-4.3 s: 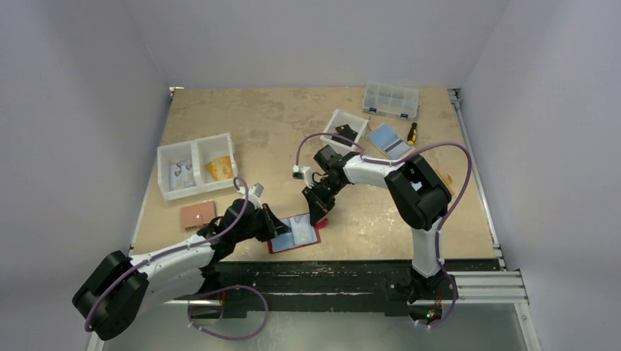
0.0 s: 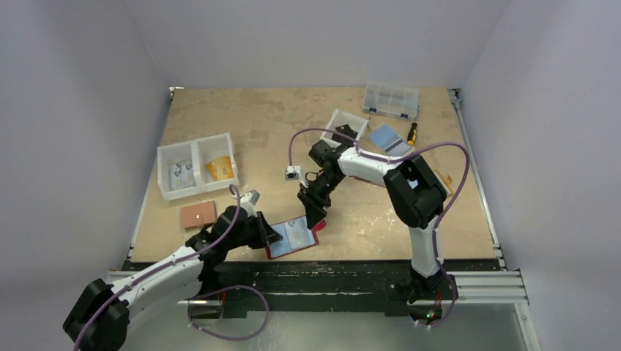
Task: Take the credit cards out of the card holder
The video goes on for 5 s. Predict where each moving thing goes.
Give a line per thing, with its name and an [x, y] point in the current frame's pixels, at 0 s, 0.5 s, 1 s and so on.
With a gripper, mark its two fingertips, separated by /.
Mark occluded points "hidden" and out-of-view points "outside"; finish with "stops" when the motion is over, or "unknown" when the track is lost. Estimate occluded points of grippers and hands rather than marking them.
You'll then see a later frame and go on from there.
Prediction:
red card holder: [292, 237] [293, 235] [293, 233] [294, 231] [294, 229] [294, 228] [295, 226] [295, 224] [296, 222] [301, 222] [302, 222]
left gripper: [282, 237]/[278, 240] [283, 235]/[279, 239] [284, 233]/[280, 237] [285, 232]/[281, 236] [285, 230]/[281, 234] [286, 229]/[282, 233] [287, 227]/[283, 231] [287, 226]/[284, 230] [288, 224]/[284, 228] [290, 228]/[286, 231] [293, 218]/[289, 223]
right gripper: [310, 228]/[313, 226] [310, 227]/[314, 225] [311, 227]/[315, 225] [312, 226]/[316, 224] [313, 226]/[317, 224] [314, 225]/[318, 224] [315, 225]/[319, 223] [316, 224]/[320, 223] [317, 224]/[321, 222] [322, 211]/[326, 210] [322, 219]/[326, 217]

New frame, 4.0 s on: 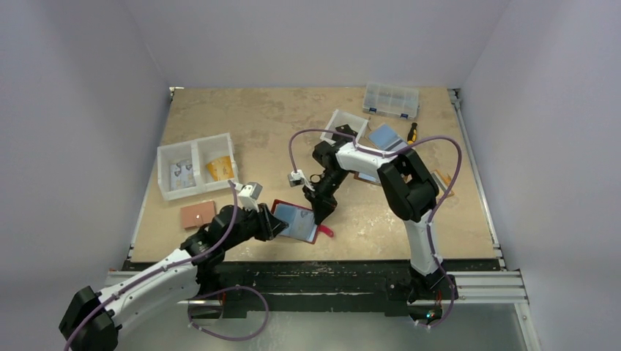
red card holder: [296, 222] [302, 222] [302, 222] [303, 222] [303, 223] [304, 224] [304, 224] [304, 225] [304, 226] [303, 230] [301, 235]
silver credit card: [305, 225] [309, 227] [310, 227] [310, 228] [310, 229] [310, 230] [310, 230] [310, 232] [309, 233] [308, 237] [308, 240]
right gripper: [317, 224]/[321, 222] [322, 211]/[326, 209] [322, 220]/[326, 218] [318, 224]/[322, 222] [320, 220]/[324, 218] [317, 225]/[321, 223] [315, 223]/[319, 221] [314, 223]/[317, 221] [314, 226]/[318, 223] [310, 226]/[314, 223] [302, 222]/[306, 219]

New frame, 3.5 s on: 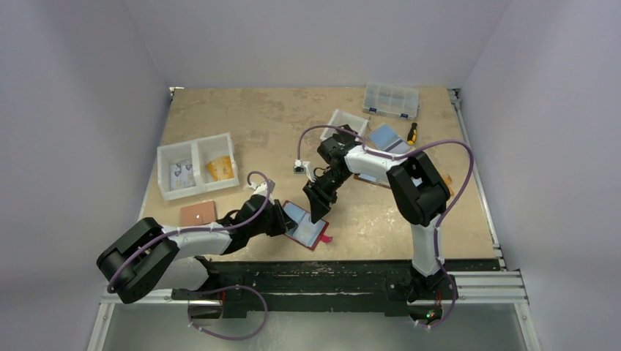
red card holder: [304, 225] [304, 226] [302, 230] [301, 235] [300, 235] [299, 236] [299, 236] [299, 234] [298, 220] [296, 202] [298, 198]
silver credit card: [310, 232] [309, 233] [308, 237] [308, 240] [307, 240] [307, 240] [307, 240] [307, 238] [308, 223] [306, 205] [308, 201]
left gripper: [297, 224]/[293, 228] [295, 225]/[291, 230] [296, 225]/[292, 230] [296, 224]/[290, 231] [296, 225]/[288, 232] [297, 226]/[287, 233] [296, 227]/[286, 234] [294, 227]/[286, 232] [293, 216]/[288, 219] [294, 201]/[290, 205] [296, 197]/[292, 201]
right gripper: [313, 223]/[317, 221] [314, 226]/[318, 223] [310, 226]/[314, 223] [302, 222]/[306, 219] [301, 221]/[305, 218] [301, 220]/[305, 217] [302, 218]/[306, 216] [303, 218]/[307, 216] [307, 217]/[311, 215] [306, 209]/[312, 208] [302, 205]/[310, 204]

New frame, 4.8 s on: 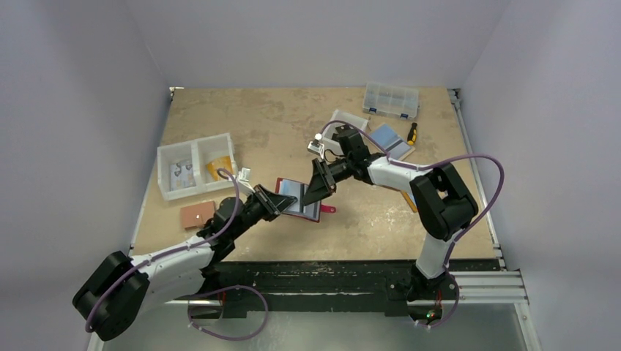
red card holder: [299, 200] [295, 195] [293, 193] [297, 194] [300, 194] [300, 194] [301, 196] [299, 198] [282, 214] [283, 222] [282, 223]
left gripper: [297, 199]/[293, 203] [294, 195]/[291, 199] [294, 193]/[290, 197] [296, 194]/[292, 198] [299, 194]/[295, 198] [299, 194]/[295, 198] [297, 193]/[293, 197] [291, 198]/[288, 202] [282, 209]/[278, 213] [272, 212]/[267, 220] [285, 193]/[268, 214]
right gripper: [302, 205]/[310, 204] [304, 206]/[310, 206] [305, 207]/[310, 207] [305, 207]/[310, 207] [305, 205]/[310, 206] [304, 205]/[309, 206] [305, 207]/[309, 208] [306, 209]/[309, 209] [309, 218]/[312, 219] [317, 213]/[320, 214] [324, 214]/[327, 215]

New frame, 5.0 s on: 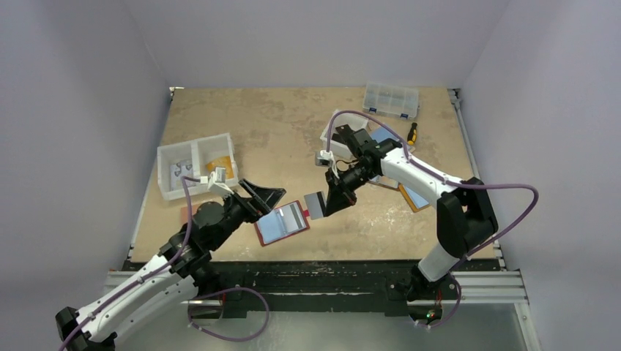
silver credit card: [315, 206] [316, 203] [316, 202] [320, 203] [316, 195] hidden [344, 175] [344, 179] [344, 184] [344, 184] [345, 189]
left gripper: [286, 191]/[268, 213] [308, 185]/[293, 202] [324, 184]/[311, 196] [322, 196]/[318, 200] [318, 188]/[315, 193] [313, 183]/[310, 189] [335, 176]/[333, 181] [346, 179]/[343, 184] [349, 186]/[345, 189] [348, 186]/[345, 190] [331, 185]/[316, 207]
right gripper: [325, 214]/[328, 215] [324, 213]/[327, 214] [324, 211]/[327, 212] [328, 212]/[331, 213] [335, 191]/[337, 209] [348, 173]/[352, 179] [351, 168]/[351, 179] [343, 170]/[350, 186] [338, 175]/[351, 186] [338, 179]/[342, 182] [339, 181]/[342, 183]

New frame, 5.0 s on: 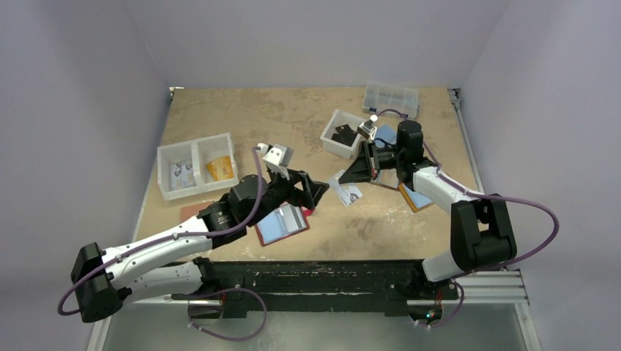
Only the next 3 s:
silver credit card: [345, 189] [345, 190] [345, 190] [299, 183] hidden hidden hidden
left gripper: [329, 185]/[313, 208] [338, 193]/[316, 208] [344, 192]/[338, 198] [300, 185]/[297, 189] [221, 171]/[216, 174] [191, 170]/[185, 173] [186, 173]/[180, 175]
right gripper: [339, 181]/[343, 183] [339, 183]/[343, 184] [339, 183]/[343, 184] [343, 171]/[346, 174] [352, 175]/[351, 183] [359, 180]/[355, 190] [360, 180]/[356, 190]

